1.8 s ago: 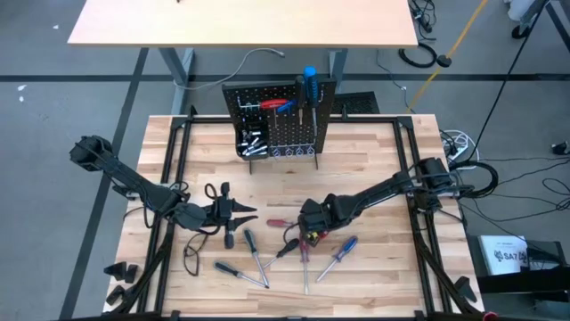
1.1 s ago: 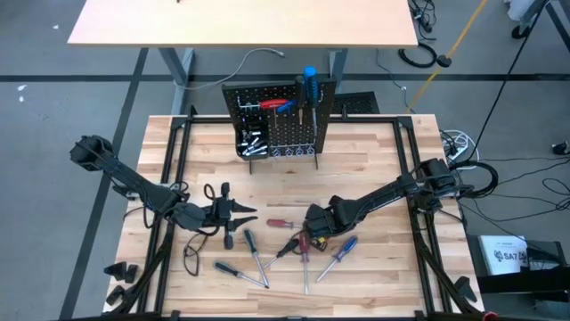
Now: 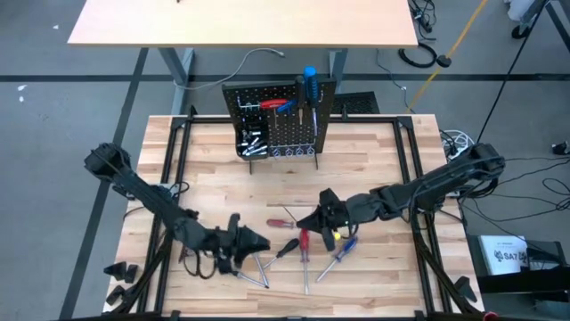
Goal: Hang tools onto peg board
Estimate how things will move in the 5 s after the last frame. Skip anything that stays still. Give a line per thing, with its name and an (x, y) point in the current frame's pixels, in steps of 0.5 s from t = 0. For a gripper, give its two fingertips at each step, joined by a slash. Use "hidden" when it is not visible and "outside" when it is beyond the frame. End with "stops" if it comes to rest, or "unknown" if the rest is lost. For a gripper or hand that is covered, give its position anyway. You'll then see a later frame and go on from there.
red T-handle hex key: (300, 226) (302, 229) (302, 225) (302, 223) (301, 221) (301, 220) (302, 219) (302, 218) (271, 175) (259, 128) (260, 109)
robot's left gripper: (270, 244)/(270, 247) (289, 223)/(288, 222) (295, 220)/(294, 220) (297, 213)/(296, 213) (299, 211)/(298, 211) (299, 210)/(299, 211) (298, 207)/(298, 207) (297, 205)/(297, 205) (272, 176)/(272, 176) (257, 127)/(257, 127) (267, 113)/(267, 113)
robot's right gripper: (298, 225)/(298, 225) (300, 228)/(300, 228) (301, 225)/(301, 225) (299, 222)/(299, 222) (298, 219)/(298, 219) (298, 216)/(298, 216) (297, 216)/(297, 216) (305, 209)/(305, 202) (321, 190)/(325, 183) (313, 202)/(317, 194) (318, 200)/(321, 192)

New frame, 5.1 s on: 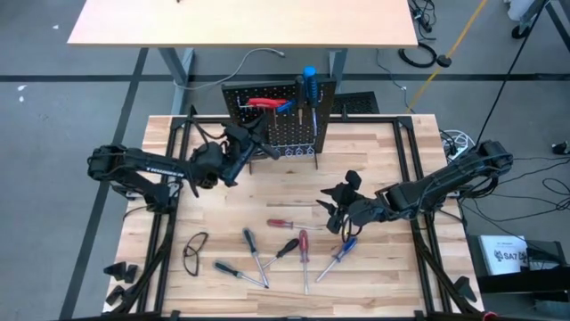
red T-handle hex key: (261, 107) (260, 107) (259, 107) (260, 108) (261, 110) (263, 113) (261, 114) (260, 115) (263, 119) (265, 125) (260, 130)
robot's left gripper: (269, 114)/(269, 114) (268, 115)/(268, 115) (263, 115)/(263, 115) (264, 112)/(264, 112) (263, 112)/(267, 114) (263, 118)/(269, 121) (259, 115)/(265, 118) (258, 110)/(264, 113) (264, 115)/(269, 117) (270, 122)/(270, 122) (265, 127)/(265, 127)

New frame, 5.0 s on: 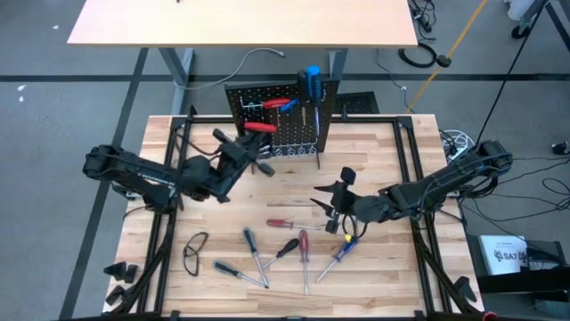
red T-handle hex key: (260, 130) (269, 179) (276, 183) (283, 187) (290, 191) (291, 188) (291, 186) (283, 164) (269, 130) (264, 116) (264, 115)
robot's left gripper: (265, 127)/(265, 127) (278, 180)/(278, 180) (295, 188)/(295, 188) (296, 193)/(296, 193) (296, 193)/(296, 193) (295, 187)/(297, 193) (296, 189)/(296, 190) (288, 178)/(288, 178) (269, 127)/(269, 127) (272, 119)/(272, 119) (271, 117)/(271, 117)
robot's right gripper: (311, 198)/(314, 189) (299, 203)/(299, 191) (292, 206)/(291, 196) (291, 206)/(291, 196) (291, 201)/(291, 199) (292, 196)/(292, 196) (292, 196)/(292, 196) (298, 186)/(299, 179) (308, 197)/(311, 184) stops

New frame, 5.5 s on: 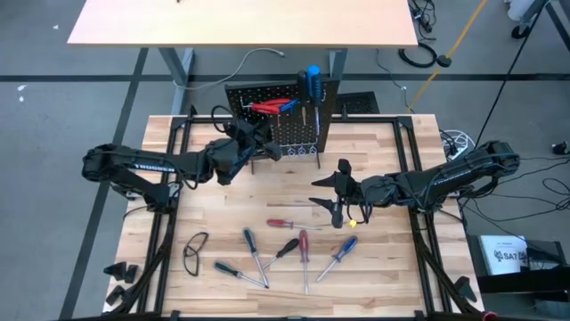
robot's left gripper: (269, 118)/(269, 118) (267, 116)/(267, 116) (265, 114)/(265, 114) (263, 114)/(268, 117) (261, 116)/(268, 121) (260, 127)/(267, 132) (252, 186)/(255, 194) (245, 233)/(245, 241) (246, 251)/(244, 259) (257, 256)/(256, 264) (267, 248)/(266, 255)
robot's right gripper: (310, 198)/(312, 184) (310, 198)/(312, 184) (310, 198)/(312, 184) (310, 198)/(312, 184) (310, 198)/(312, 184) (310, 198)/(312, 185) (313, 212)/(313, 199) (313, 235)/(315, 224) (308, 253)/(312, 244) (298, 243)/(301, 231) (304, 243)/(310, 234)

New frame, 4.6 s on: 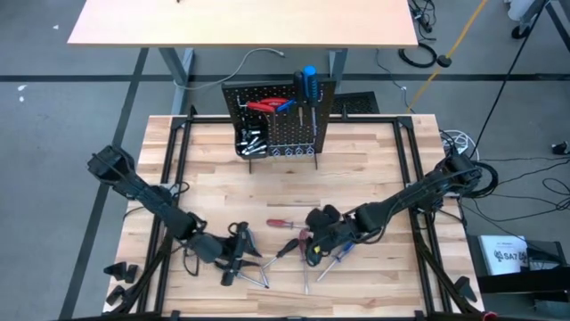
large red-handled screwdriver: (305, 255) (305, 255) (305, 255) (305, 255) (305, 255) (306, 253) (305, 246) (320, 214) (326, 183) (323, 165) (318, 154)
blue-handled screwdriver: (340, 255) (340, 255) (340, 255) (340, 255) (340, 255) (340, 255) hidden (355, 247) stops
robot's left gripper: (262, 256)/(260, 264) (267, 246)/(266, 254) (260, 227)/(260, 234) (257, 227)/(257, 234) (257, 227)/(257, 235) (257, 227)/(257, 235) (249, 219)/(249, 227) (247, 227)/(247, 235) (259, 215)/(259, 223) (273, 202)/(272, 210) (247, 173)/(249, 179)
robot's right gripper: (301, 241)/(307, 230) (302, 241)/(308, 232) (301, 240)/(309, 234) (301, 253)/(310, 246) (301, 259)/(310, 252) (309, 258)/(312, 255) (301, 244)/(305, 240) (329, 200)/(332, 197) (322, 182)/(323, 178) (307, 160)/(309, 155) (311, 145)/(314, 141)

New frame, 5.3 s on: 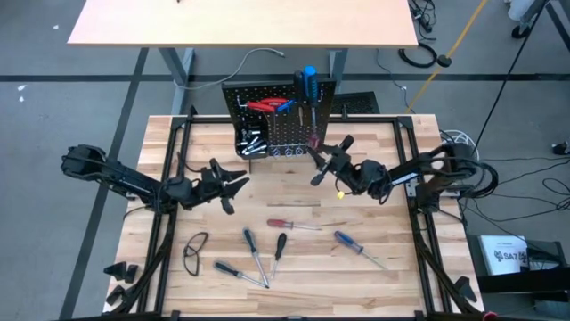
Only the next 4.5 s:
robot's right gripper: (308, 145)/(311, 141) (302, 142)/(306, 138) (302, 141)/(306, 138) (304, 140)/(307, 137) (305, 140)/(309, 137) (304, 141)/(311, 136) (302, 144)/(311, 137) (302, 159)/(312, 151) (297, 185)/(304, 175) (293, 222)/(295, 211)

